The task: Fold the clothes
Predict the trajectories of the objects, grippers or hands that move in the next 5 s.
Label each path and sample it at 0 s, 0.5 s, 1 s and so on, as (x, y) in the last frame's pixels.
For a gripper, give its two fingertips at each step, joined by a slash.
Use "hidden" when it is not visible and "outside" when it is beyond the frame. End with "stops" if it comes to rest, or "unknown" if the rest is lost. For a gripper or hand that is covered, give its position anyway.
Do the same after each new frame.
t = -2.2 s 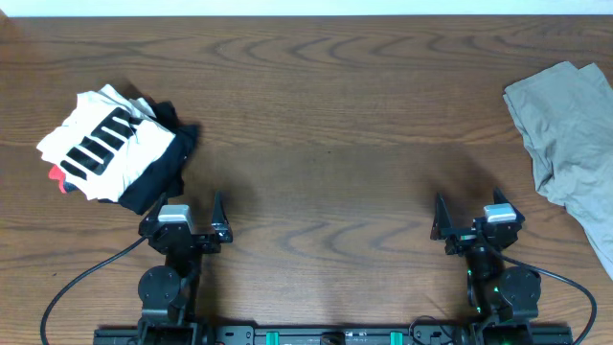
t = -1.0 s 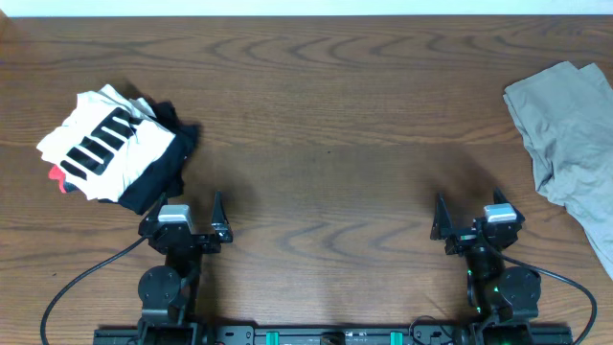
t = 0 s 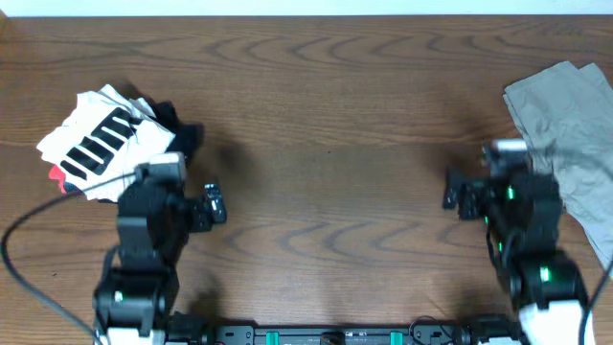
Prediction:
khaki shorts: (580, 149) (580, 149) (580, 149) (574, 149) (518, 145) (448, 150) (423, 155) (423, 155) (427, 156) (402, 164) (377, 160)
robot's left gripper: (165, 182)/(217, 178) (177, 170)/(227, 168) (180, 167)/(229, 165) (180, 166)/(229, 164) (180, 164)/(229, 162) (180, 163)/(229, 162) (203, 164)/(247, 163) (281, 175)/(315, 178) (323, 172)/(336, 172) (285, 166)/(286, 166) (262, 160)/(274, 157)
robot's right gripper: (447, 167)/(501, 166) (503, 87)/(503, 87) (549, 84)/(549, 84) (546, 108)/(547, 109) (427, 104)/(431, 104) (334, 163)/(339, 160) (380, 115)/(429, 103) (435, 126)/(488, 124) (436, 129)/(488, 128) (470, 131)/(526, 141) (484, 172)/(528, 193)

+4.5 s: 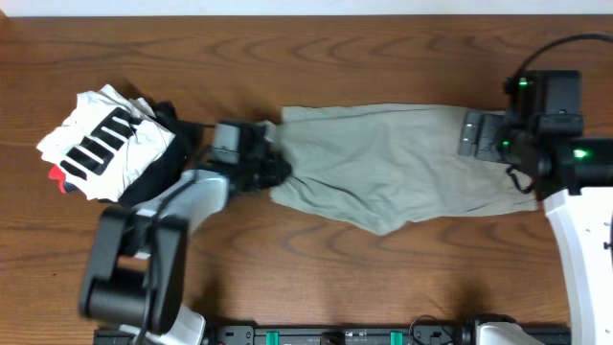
khaki shorts: (402, 164) (377, 160) (377, 160) (376, 161) (375, 161) (375, 161) (375, 161) (375, 161) (379, 162) (391, 167) (371, 176)
robot's left gripper: (285, 166)/(286, 166) (262, 160)/(274, 157) (256, 163)/(280, 158) (256, 164)/(280, 158) (256, 167)/(280, 161) (256, 167)/(280, 161) (256, 167)/(280, 161) (256, 167)/(280, 161) (256, 167)/(280, 161) (255, 181)/(279, 174) (253, 199)/(280, 189)
robot's right gripper: (470, 131)/(526, 141) (484, 172)/(528, 193) (486, 191)/(518, 218) (480, 179)/(506, 204) (498, 202)/(516, 238) (501, 203)/(516, 239) (490, 194)/(502, 225) (481, 183)/(492, 212) (497, 200)/(497, 200) (543, 172)/(543, 172) (452, 134)/(452, 134)

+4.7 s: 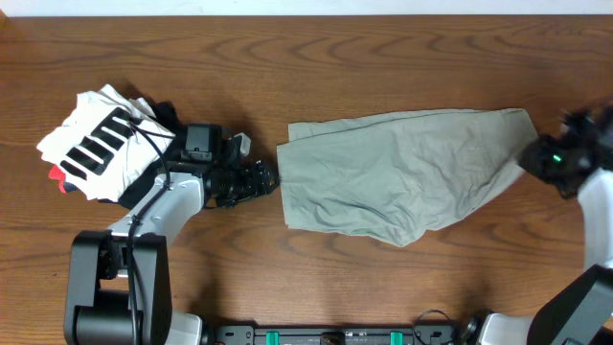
khaki shorts: (398, 172) (347, 180) (329, 183) (326, 181) (372, 174) (401, 186) (379, 202) (354, 193) (330, 180) (309, 168) (348, 168)
robot's left gripper: (254, 190)/(279, 182) (253, 199)/(279, 190) (254, 199)/(278, 191) (238, 199)/(274, 189) (231, 198)/(268, 188) stops
robot's right gripper: (525, 153)/(525, 153) (376, 144)/(376, 144) (325, 183)/(325, 183) (392, 132)/(392, 132) (499, 111)/(499, 111) (498, 119)/(498, 119) (359, 194)/(359, 194) (336, 207)/(336, 207) (324, 132)/(324, 132) (302, 165)/(302, 165) (415, 135)/(415, 135)

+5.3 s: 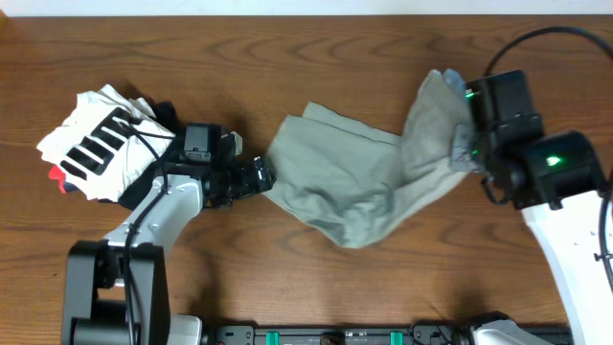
khaki shorts: (374, 168) (399, 174) (363, 179) (359, 187) (358, 186) (358, 186) (361, 186) (372, 183) (386, 176) stops
robot's left gripper: (240, 189)/(275, 178) (241, 183)/(276, 172) (241, 186)/(276, 174) (238, 188)/(274, 177) (239, 183)/(274, 172) (274, 159)/(311, 160) (294, 214)/(333, 217) (288, 230)/(327, 231) (299, 164)/(339, 172) (296, 111)/(332, 122) (310, 137)/(343, 148)
robot's right gripper: (480, 143)/(480, 143) (474, 114)/(474, 114) (335, 140)/(335, 140) (307, 179)/(311, 176) (337, 143)/(371, 126) (393, 183)/(397, 182) (385, 227)/(393, 227) (401, 216)/(426, 219) (414, 169)/(451, 170) (415, 166)/(455, 166) (414, 175)/(455, 175)

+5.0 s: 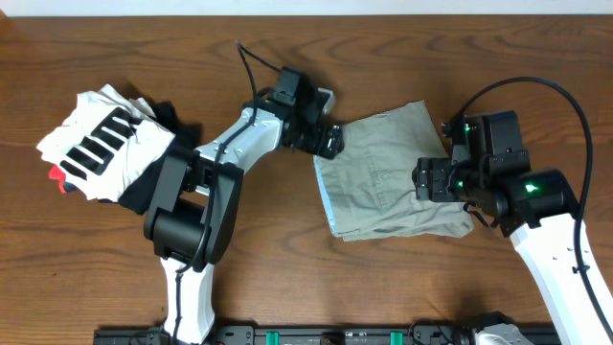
khaki shorts: (386, 176) (386, 176) (387, 176) (388, 176) (387, 176) (411, 175) (424, 181) (420, 191) (418, 191) stops
robot's left gripper: (310, 142)/(342, 152) (298, 213)/(327, 212) (305, 189)/(341, 192) (297, 198)/(334, 193) (303, 183)/(338, 177) (348, 179)/(382, 174) (367, 187)/(368, 187) (361, 203)/(385, 196) (320, 142)/(355, 142) (329, 98)/(360, 119) (359, 128)/(386, 152)
robot's right gripper: (414, 175)/(455, 175) (414, 177)/(456, 177) (415, 179)/(458, 179) (415, 180)/(459, 179) (415, 180)/(460, 179) (415, 182)/(460, 181) (417, 182)/(462, 181) (439, 191)/(488, 201) (442, 219)/(484, 243) (422, 240)/(453, 268) (426, 224)/(444, 241)

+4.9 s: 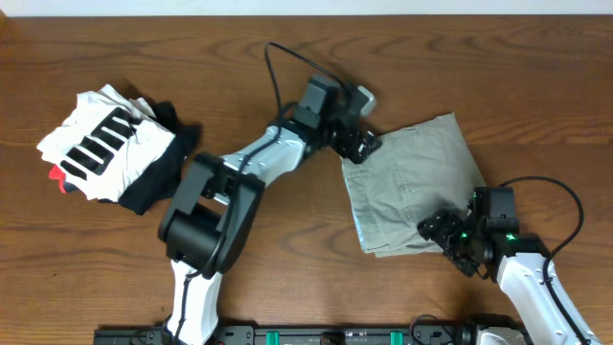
khaki shorts: (418, 191) (412, 183) (413, 200) (412, 199) (412, 200) (412, 201) (398, 203) (284, 149) (156, 107) (110, 110) (123, 127)
robot's left gripper: (356, 122)/(383, 146) (360, 167)/(375, 180) (373, 221)/(383, 227) (342, 178)/(375, 198) (353, 137)/(383, 160) (374, 152)/(399, 170) (394, 180)/(395, 181) (263, 106)/(265, 107) (110, 90)/(112, 90) (53, 109)/(55, 108) (7, 151)/(55, 119)
robot's right gripper: (421, 225)/(447, 249) (436, 212)/(442, 216) (430, 200)/(445, 203) (430, 201)/(451, 206) (430, 205)/(451, 209) (430, 205)/(451, 209) (431, 203)/(454, 208) (457, 171)/(487, 177) (459, 183)/(489, 189) stops

